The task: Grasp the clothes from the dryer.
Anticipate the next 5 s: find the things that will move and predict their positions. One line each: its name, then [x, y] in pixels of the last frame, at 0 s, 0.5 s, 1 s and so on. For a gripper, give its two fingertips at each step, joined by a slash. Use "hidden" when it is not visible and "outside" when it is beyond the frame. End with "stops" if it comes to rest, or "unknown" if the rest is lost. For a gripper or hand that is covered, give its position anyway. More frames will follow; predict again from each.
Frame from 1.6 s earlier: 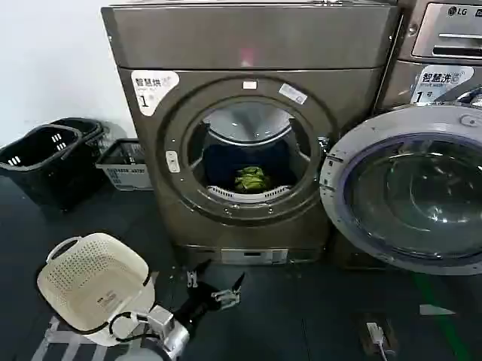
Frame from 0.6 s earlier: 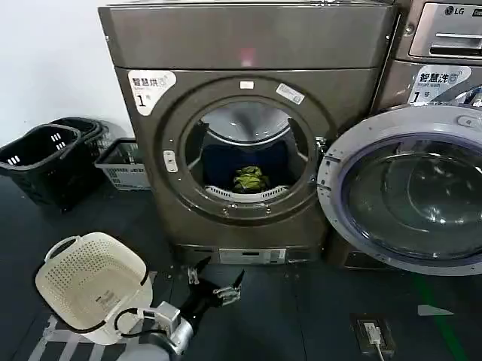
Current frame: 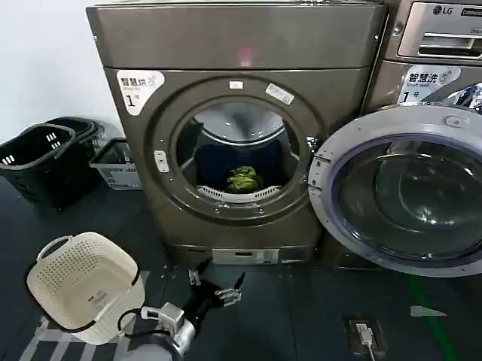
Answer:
yellow-green cloth: [243, 180] [236, 180] [229, 180] [222, 180] [218, 180] [217, 181] [217, 182] [217, 185] [216, 189] [218, 194] [215, 202]
black two-finger gripper: [212, 258]/[245, 272] [214, 257]/[247, 272] [214, 257]/[248, 271] [214, 256]/[247, 269] [215, 257]/[249, 268] [209, 253]/[242, 262] [202, 248]/[236, 256] [192, 246]/[226, 253] [187, 241]/[221, 249] [191, 239]/[227, 247] [191, 237]/[227, 244]

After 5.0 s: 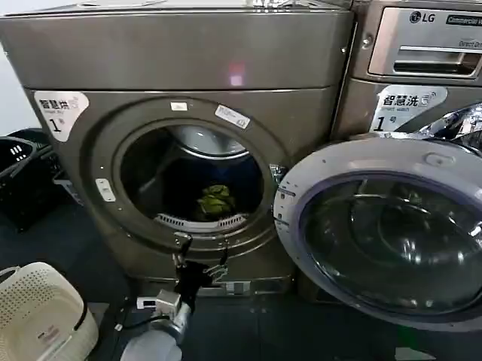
yellow-green cloth: [215, 202] [215, 211] [214, 220] [212, 231] [211, 243] [209, 251] stops
black two-finger gripper: [191, 237]/[227, 244] [192, 237]/[229, 244] [194, 236]/[231, 245] [194, 237]/[232, 248] [194, 238]/[232, 252] [193, 229]/[223, 246] [194, 217]/[208, 239] [197, 226]/[206, 246] [197, 232]/[206, 250] [197, 238]/[206, 255] [201, 240]/[208, 253]

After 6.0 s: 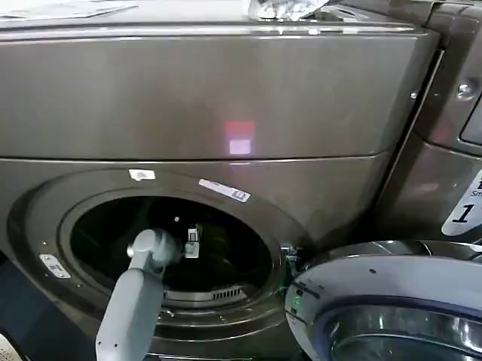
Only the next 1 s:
yellow-green cloth: [214, 250] [230, 241] [224, 228]
black two-finger gripper: [209, 241]/[212, 247] [219, 227]/[222, 232] [207, 216]/[212, 219]

